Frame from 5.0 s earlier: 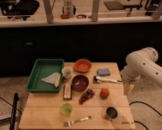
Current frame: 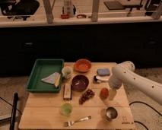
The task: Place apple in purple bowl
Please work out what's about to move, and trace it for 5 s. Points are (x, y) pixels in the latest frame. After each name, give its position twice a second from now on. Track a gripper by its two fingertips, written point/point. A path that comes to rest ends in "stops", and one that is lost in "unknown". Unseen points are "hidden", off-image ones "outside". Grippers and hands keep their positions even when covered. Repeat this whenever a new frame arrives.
red apple: (105, 93) (105, 93) (105, 93) (105, 93) (105, 93) (104, 93) (104, 92) (103, 91) (103, 90) (102, 89) (102, 89)
robot's right gripper: (110, 100)/(108, 84) (110, 100)/(108, 85) (110, 100)/(108, 85) (110, 101)/(108, 86) (110, 101)/(108, 86) (110, 101)/(108, 86) (109, 100)/(106, 89) (107, 96)/(106, 93) (106, 92)/(105, 91) (105, 91)/(105, 90) (104, 89)/(103, 88)

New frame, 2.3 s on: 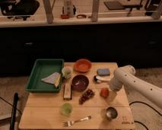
red apple: (105, 93) (104, 92) (104, 92) (103, 91) (102, 90) (102, 89) (101, 87) (98, 85) (96, 84) (94, 82) (92, 80)
robot's right gripper: (110, 101)/(108, 86) (110, 101)/(108, 86) (107, 98)/(106, 92) (106, 93)/(105, 92) (106, 92)/(106, 91) (105, 90)/(105, 89) (103, 88)/(103, 87) (102, 85)/(101, 84) (99, 83)/(99, 82) (97, 81)/(97, 80) (95, 78)/(94, 77)

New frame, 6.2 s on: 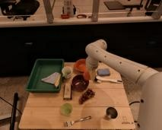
red apple: (87, 75) (86, 75) (84, 75) (82, 75) (81, 77) (82, 78) (81, 78) (81, 80) (80, 84) stops
robot's right gripper: (89, 76)/(88, 74) (87, 77)/(85, 74) (89, 81)/(83, 71) (87, 80)/(82, 72) (84, 78)/(83, 76) (83, 79)/(82, 77) (86, 82)/(80, 74) (88, 84)/(79, 72) (89, 84)/(79, 72) (91, 84)/(80, 73) (93, 84)/(82, 73)

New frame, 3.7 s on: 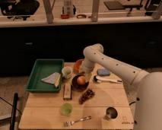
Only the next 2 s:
red apple: (81, 80) (80, 84) stops
robot's right gripper: (88, 84)/(79, 72) (89, 84)/(79, 72) (92, 84)/(81, 73) (93, 84)/(82, 73) (93, 83)/(82, 72)

